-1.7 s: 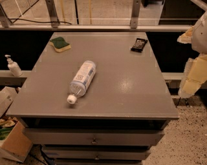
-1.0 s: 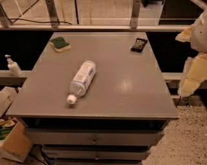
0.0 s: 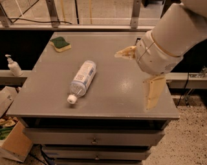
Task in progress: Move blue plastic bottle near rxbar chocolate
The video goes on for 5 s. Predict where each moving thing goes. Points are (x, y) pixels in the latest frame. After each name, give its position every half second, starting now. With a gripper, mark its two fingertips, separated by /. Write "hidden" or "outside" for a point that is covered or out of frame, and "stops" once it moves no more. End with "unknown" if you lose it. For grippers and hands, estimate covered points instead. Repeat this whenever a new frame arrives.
clear plastic bottle with blue label: (82, 80) (82, 80) (82, 80) (82, 80) (82, 80) (82, 80) (82, 80) (83, 80) (86, 78) (89, 76) (104, 66)
robot gripper: (115, 55)/(147, 111) (112, 55)/(147, 110) (101, 56)/(140, 108) (86, 56)/(128, 105) (71, 56)/(116, 102) (61, 61)/(105, 98) (59, 64)/(100, 96) (60, 66)/(98, 93) (67, 69)/(98, 91) (75, 72)/(97, 89) (91, 64)/(110, 80)

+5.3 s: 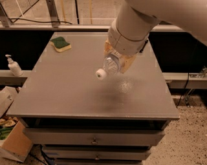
clear plastic bottle with blue label: (117, 57) (122, 56) (135, 56) (144, 55) (149, 54) (146, 54) (143, 54) (139, 54) (138, 53) (136, 52) (135, 53)
robot gripper: (105, 55)/(122, 73) (110, 54)/(127, 72) (123, 54)/(138, 71) (132, 53)/(147, 69) (137, 53)/(151, 68) (135, 53)/(148, 67) (132, 53)/(145, 66) (129, 52)/(141, 65) (126, 50)/(139, 64) (126, 47)/(141, 63) (129, 41)/(150, 65)

